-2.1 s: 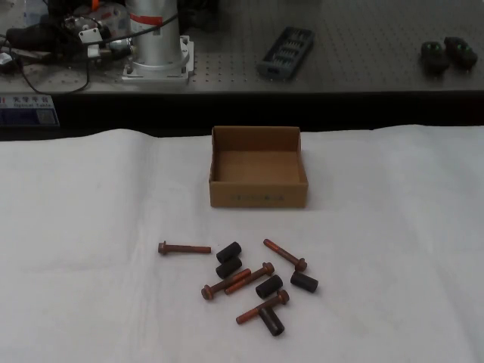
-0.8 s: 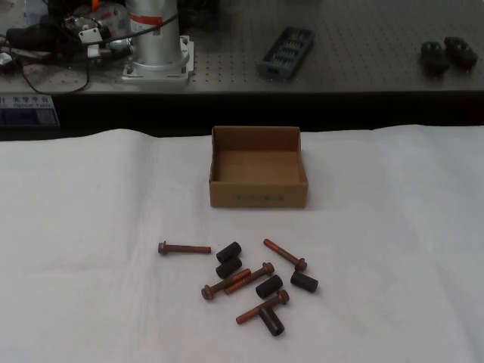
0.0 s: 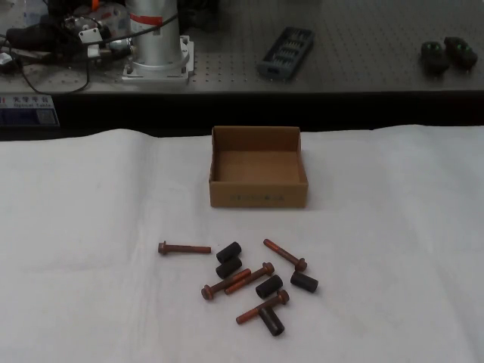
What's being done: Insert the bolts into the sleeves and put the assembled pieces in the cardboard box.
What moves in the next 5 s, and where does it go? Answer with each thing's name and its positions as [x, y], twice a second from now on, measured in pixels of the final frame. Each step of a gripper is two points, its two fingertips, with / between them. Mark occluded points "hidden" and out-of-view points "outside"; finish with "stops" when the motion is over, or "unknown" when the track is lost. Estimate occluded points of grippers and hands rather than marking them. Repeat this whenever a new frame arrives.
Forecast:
left gripper: outside outside outside [37, 359]/[33, 361] [38, 359]/[34, 361] [42, 352]/[38, 358] [44, 350]/[40, 356] stops
right gripper: outside outside outside outside outside outside [411, 260]/[411, 253] [354, 269]/[355, 253] [297, 280]/[299, 255] [300, 291]/[299, 265] [301, 296]/[301, 274]

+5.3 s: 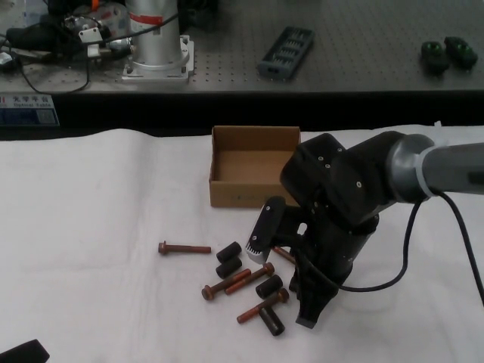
black cylindrical sleeve: [302, 286] [307, 277] [338, 284] [369, 291] [398, 296] [415, 296] [416, 299] [416, 299] [416, 299] [420, 294] [389, 277]
rusty flanged bolt: [184, 249] [184, 249] [184, 249] [184, 249] [184, 249] [184, 249] [183, 249] [177, 248] [178, 245] [186, 249] [191, 193]
left gripper: [43, 348]/[39, 355] [45, 349]/[40, 356] [39, 297]/[19, 294] [50, 254]/[24, 239] [145, 265]/[164, 232] [173, 277]/[193, 234] [183, 264]/[196, 237] [167, 265]/[179, 234] [168, 254]/[174, 237] [176, 251]/[183, 240] [185, 186]/[190, 181]
right gripper: [301, 294]/[302, 279] [306, 285]/[308, 271] [334, 296]/[338, 282] [363, 307]/[368, 293] [392, 314]/[397, 298] [408, 316]/[412, 300] [409, 318]/[414, 302] [409, 318]/[414, 302] [409, 318]/[414, 302] [415, 315]/[419, 299] [382, 295]/[386, 281]

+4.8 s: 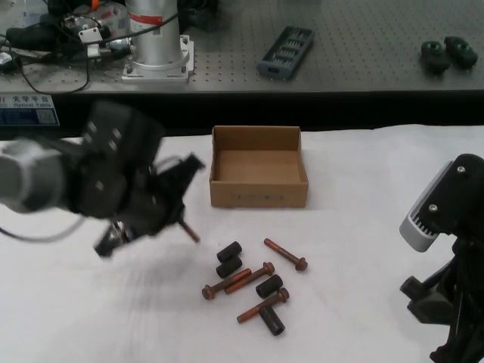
black cylindrical sleeve: [420, 295] [326, 241] [298, 213] [281, 189] [264, 166] [259, 147] [259, 155] [258, 156] [255, 163] [252, 165] [252, 159]
rusty flanged bolt: [181, 223] [209, 133] [220, 115] [228, 109] [235, 103] [235, 101] [239, 90] [245, 96] [245, 130] [245, 135] [248, 135]
left gripper: [173, 219]/[181, 209] [210, 121]/[207, 125] [223, 101]/[218, 107] [233, 94]/[228, 100] [243, 86]/[237, 94] [242, 84]/[236, 92] [246, 74]/[240, 82] [251, 79]/[245, 87] [250, 114]/[245, 119] [253, 119]/[248, 124] [255, 120]/[249, 124]
right gripper: [414, 315]/[419, 299] [316, 257]/[320, 244] [287, 228]/[291, 216] [269, 203]/[273, 191] [251, 178]/[255, 167] [246, 159]/[250, 151] [246, 167]/[250, 158] [246, 168]/[250, 159] [243, 176]/[246, 166] [240, 178]/[245, 168] [240, 172]/[245, 162]

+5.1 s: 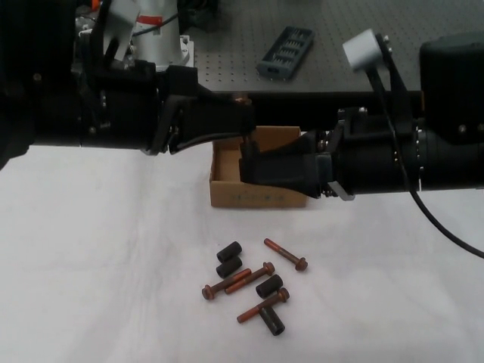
black cylindrical sleeve: [253, 158] [257, 147] [271, 144] [284, 141] [282, 134] [259, 143] [244, 152] [232, 160] [226, 162] stops
rusty flanged bolt: [248, 135] [254, 135] [270, 143] [286, 150] [284, 143] [261, 151] [246, 158] [235, 164] [229, 167] stops
left gripper: [255, 119]/[250, 124] [260, 118]/[255, 123] [247, 102]/[232, 118] [233, 86]/[209, 114] [159, 145]/[129, 161] [95, 199]/[75, 204] [84, 209]/[66, 212] [84, 209]/[66, 212] [82, 219]/[64, 222] [92, 244]/[74, 246] [98, 259]/[80, 260]
right gripper: [240, 171]/[245, 161] [245, 160]/[249, 151] [259, 157]/[263, 148] [273, 153]/[276, 144] [272, 144]/[275, 136] [252, 152]/[255, 144] [249, 156]/[250, 139] [251, 156]/[250, 131] [265, 112]/[259, 80] [294, 145]/[289, 115] [360, 245]/[364, 227]

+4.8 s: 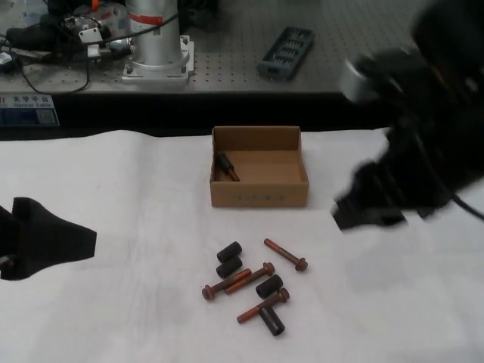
left gripper: [95, 244]/[77, 247] [103, 281]/[85, 281] [110, 301]/[91, 300] [115, 300]/[89, 303] [117, 298]/[82, 307] [118, 295]/[84, 307] [118, 295]/[84, 307] [119, 295]/[85, 307] [119, 294]/[85, 306] [120, 285]/[87, 297] [120, 282]/[87, 294]
right gripper: [337, 223]/[339, 201] [394, 277]/[401, 265] [413, 295]/[422, 288] [361, 270]/[356, 258] [293, 247]/[276, 223] [284, 235]/[281, 215] [284, 250]/[281, 231] [278, 236]/[262, 214] [278, 254]/[279, 235] [296, 261]/[293, 247] [289, 270]/[284, 256]

